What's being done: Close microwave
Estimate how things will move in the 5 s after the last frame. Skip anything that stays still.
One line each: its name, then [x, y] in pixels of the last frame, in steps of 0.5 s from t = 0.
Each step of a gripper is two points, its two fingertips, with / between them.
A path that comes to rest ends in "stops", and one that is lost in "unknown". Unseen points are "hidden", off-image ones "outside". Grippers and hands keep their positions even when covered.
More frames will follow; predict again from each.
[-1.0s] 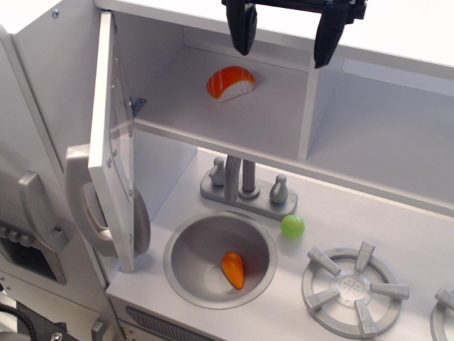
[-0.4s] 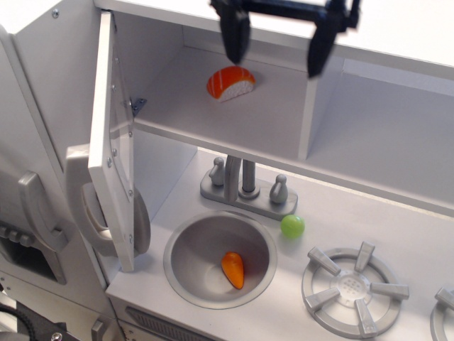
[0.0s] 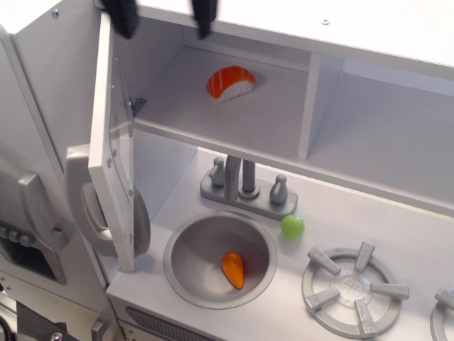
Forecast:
white microwave door with gray handle: [112, 136] [112, 136] [112, 136] [123, 136] [153, 129] [172, 121] [175, 119] [175, 119] [182, 115] [205, 96] [210, 91]
black two-finger gripper: [128, 37]/[204, 38] [66, 60]/[134, 63] [50, 88]/[117, 89] [94, 108]/[161, 108] [135, 108]/[204, 106] [150, 104]/[221, 108] [123, 106]/[191, 116] [85, 102]/[145, 114] [116, 102]/[172, 115] [161, 77]/[216, 87] [136, 87]/[189, 99]

